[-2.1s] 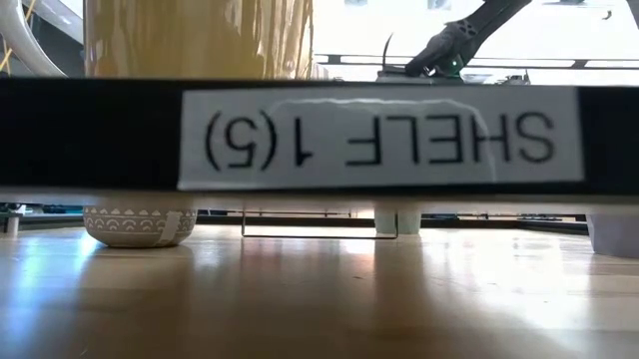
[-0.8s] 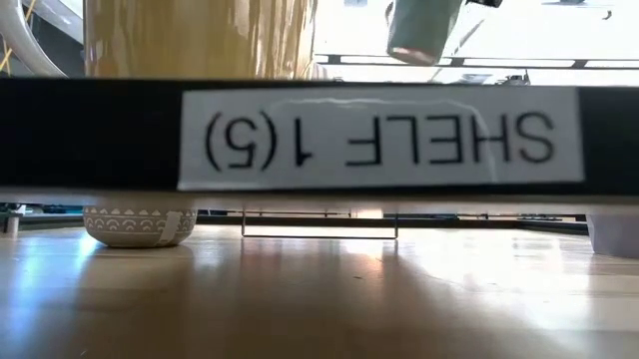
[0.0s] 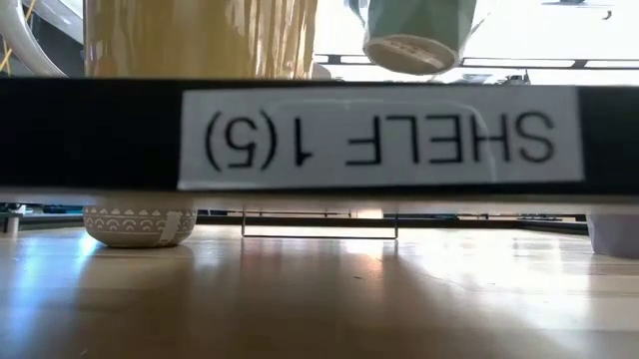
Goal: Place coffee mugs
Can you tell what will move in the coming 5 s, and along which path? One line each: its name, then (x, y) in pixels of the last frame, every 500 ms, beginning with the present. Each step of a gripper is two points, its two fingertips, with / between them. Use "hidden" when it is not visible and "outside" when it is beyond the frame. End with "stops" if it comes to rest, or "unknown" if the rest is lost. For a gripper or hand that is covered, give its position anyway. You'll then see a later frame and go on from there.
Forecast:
green faceted mug: (418, 16) (428, 40) (420, 51) (417, 68) (410, 89) (407, 99) (402, 108) stops
right gripper: (457, 0)/(476, 0) (473, 10)/(494, 14) (462, 20)/(483, 24) (458, 38)/(479, 42) (449, 62)/(471, 66) (446, 72)/(468, 76) (440, 81)/(462, 85) (438, 84)/(462, 88) (429, 84)/(465, 88) (449, 75)/(477, 78) (476, 63)/(491, 65)

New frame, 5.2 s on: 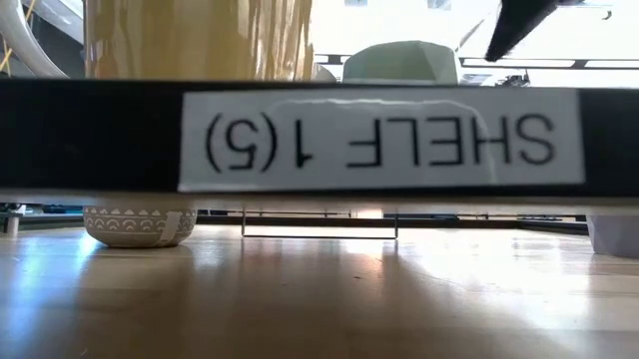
right gripper: (487, 59)/(496, 60) (485, 59)/(506, 70) (482, 59)/(515, 80) (505, 91)/(532, 103) (501, 98)/(529, 109) (495, 98)/(525, 110) (500, 101)/(528, 112) (512, 108)/(539, 117) (531, 117)/(557, 125) (541, 122)/(567, 130) (553, 130)/(579, 137)

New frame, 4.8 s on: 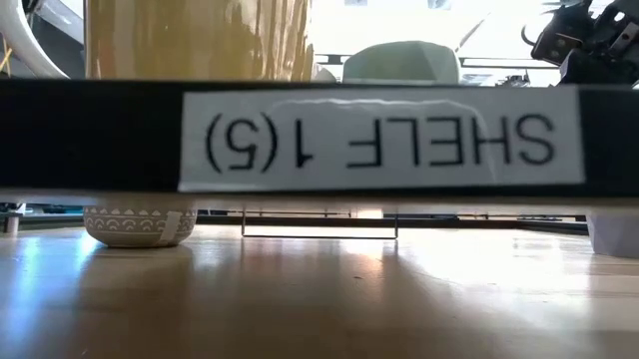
right gripper: (549, 126)/(575, 134) (559, 136)/(585, 142) (559, 136)/(585, 142) (527, 81)/(553, 85) (479, 0)/(504, 0) outside outside outside outside outside outside

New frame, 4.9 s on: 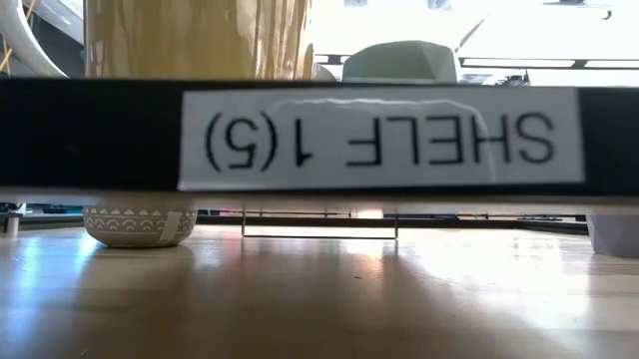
right gripper: outside outside outside outside outside outside outside (488, 13)/(496, 17) (495, 10)/(502, 15) (478, 29)/(485, 33) (468, 41)/(474, 45)

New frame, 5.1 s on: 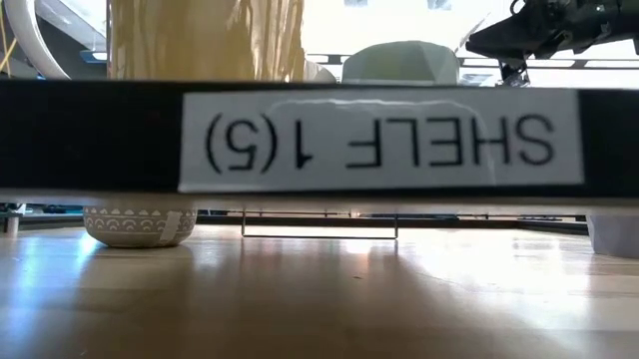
right gripper: (466, 44)/(472, 48) (466, 51)/(472, 55) (471, 69)/(478, 72) (480, 81)/(487, 84) (484, 86)/(491, 89) (489, 90)/(496, 93) stops
left gripper: outside (70, 24)/(91, 23) (33, 32)/(56, 33) (12, 59)/(37, 57) (25, 88)/(56, 81) (29, 95)/(67, 85) (25, 95)/(60, 88) (15, 95)/(45, 90) outside (13, 101)/(48, 96) (27, 106)/(62, 101)

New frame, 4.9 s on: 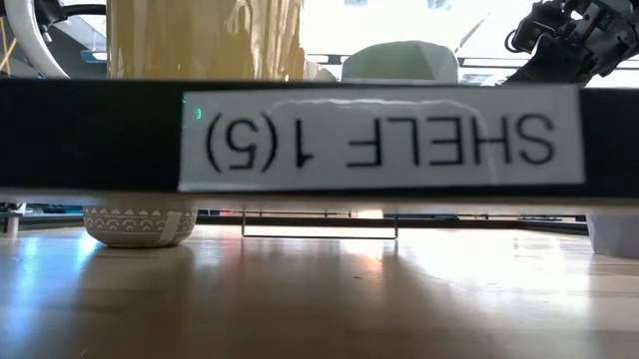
left gripper: (25, 105)/(60, 100) (35, 110)/(70, 105) (68, 143)/(107, 138) (81, 164)/(120, 158) (89, 178)/(125, 172) (92, 180)/(128, 175) (90, 175)/(128, 170) (91, 166)/(131, 161) (97, 162)/(137, 158) (101, 160)/(141, 156) (104, 158)/(144, 154)

